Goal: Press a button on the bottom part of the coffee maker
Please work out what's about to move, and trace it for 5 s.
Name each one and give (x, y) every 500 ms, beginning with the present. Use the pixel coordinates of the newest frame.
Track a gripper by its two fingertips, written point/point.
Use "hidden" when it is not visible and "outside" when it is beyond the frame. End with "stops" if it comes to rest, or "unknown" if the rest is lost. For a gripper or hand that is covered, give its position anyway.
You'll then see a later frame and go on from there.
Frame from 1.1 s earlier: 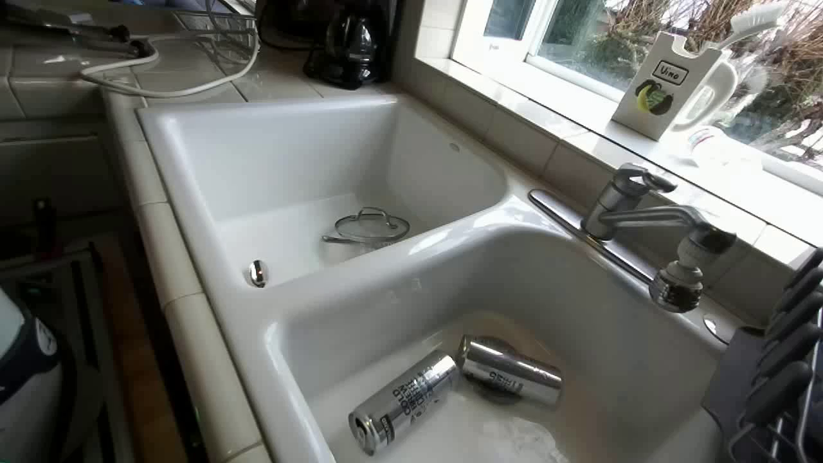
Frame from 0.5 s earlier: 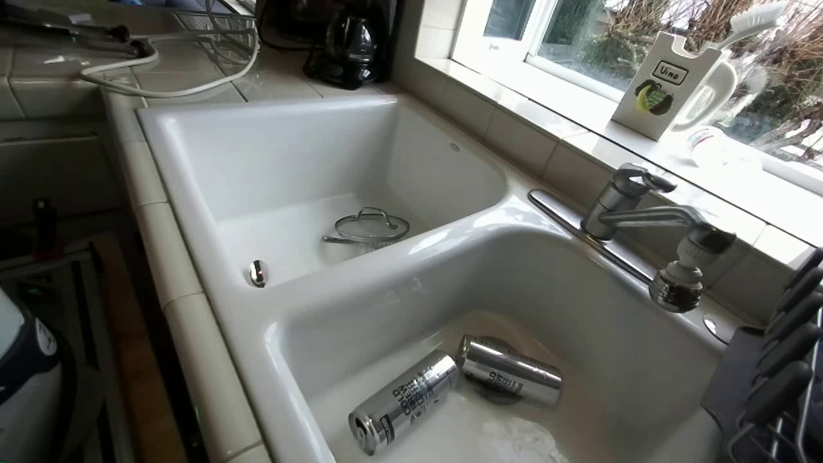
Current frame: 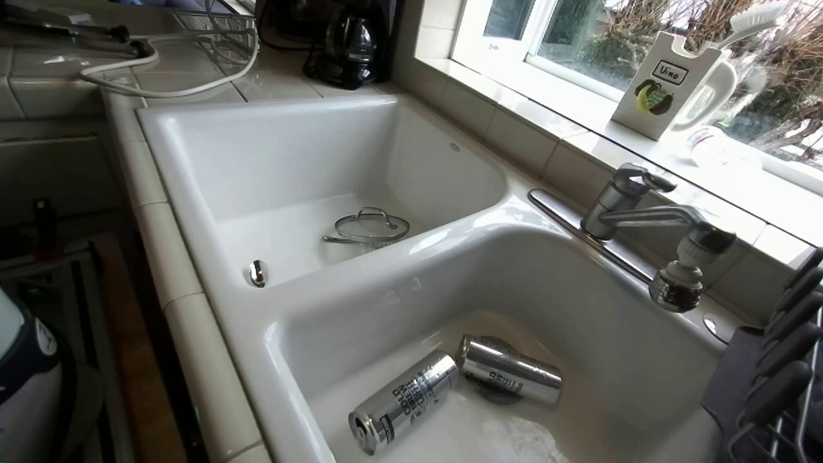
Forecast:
black robot gripper: outside outside outside outside outside (298, 38)/(304, 34) (311, 50)/(318, 46) (319, 57)/(325, 53) stops

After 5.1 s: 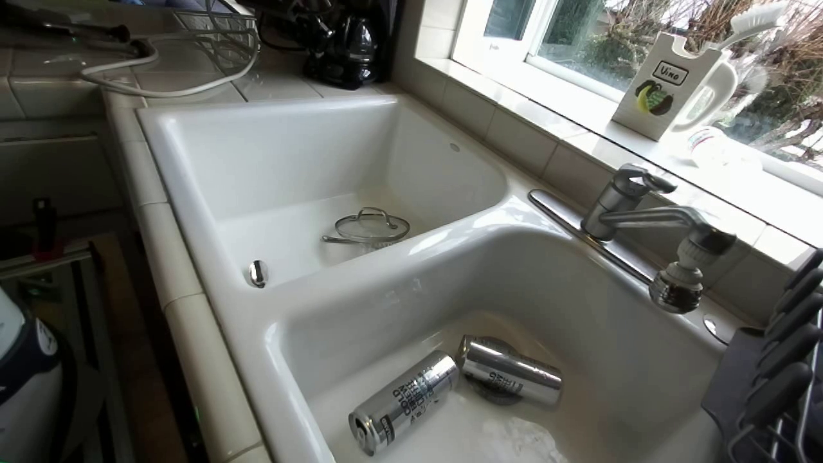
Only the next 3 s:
black robot gripper: (320, 57)/(327, 53) (302, 56)/(308, 52) (283, 55)/(290, 52) (259, 49)/(265, 47) (215, 30)/(221, 28) outside outside

